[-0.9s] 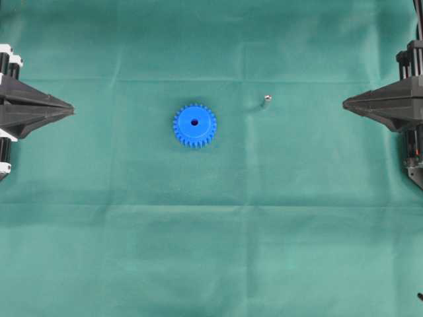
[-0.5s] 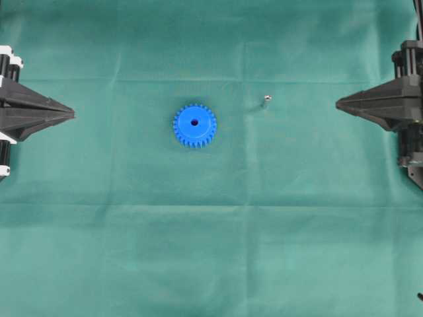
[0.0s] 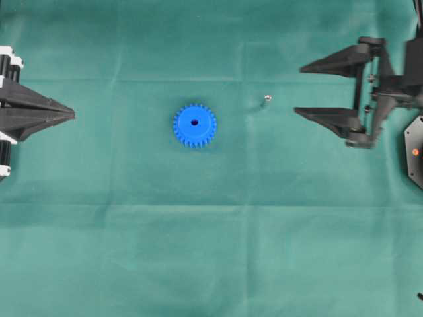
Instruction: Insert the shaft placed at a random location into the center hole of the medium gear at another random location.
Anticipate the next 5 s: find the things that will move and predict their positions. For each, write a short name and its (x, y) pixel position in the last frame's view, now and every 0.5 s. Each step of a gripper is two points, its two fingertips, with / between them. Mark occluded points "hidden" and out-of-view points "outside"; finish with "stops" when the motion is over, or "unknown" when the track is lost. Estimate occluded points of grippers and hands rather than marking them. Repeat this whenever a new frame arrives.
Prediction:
small metal shaft: (266, 102) (266, 102) (266, 102) (266, 102) (266, 101) (264, 93) (266, 91) (239, 98) (212, 105) (196, 110) (196, 114)
robot's right gripper: (292, 112)/(297, 65) (268, 110)/(276, 73) (261, 110)/(271, 78) (260, 104)/(267, 84) (262, 101)/(263, 95) (259, 93)/(261, 87) (261, 89)/(262, 83) (248, 93)/(249, 87) (206, 104)/(207, 98) (188, 109)/(189, 103) (188, 114)/(189, 108)

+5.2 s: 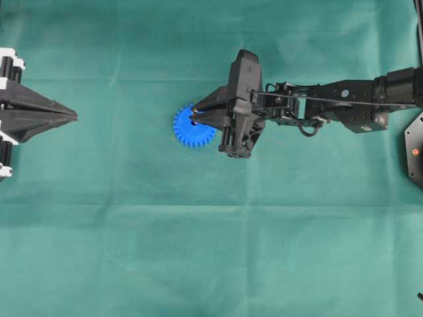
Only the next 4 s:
robot's right gripper: (188, 116)/(189, 110) (187, 116)/(188, 110) (185, 111)/(186, 105) (187, 115)/(188, 109) (189, 120)/(190, 115) (188, 122)/(189, 116) (187, 130)/(191, 108) (182, 133)/(188, 98) (183, 125)/(189, 87)

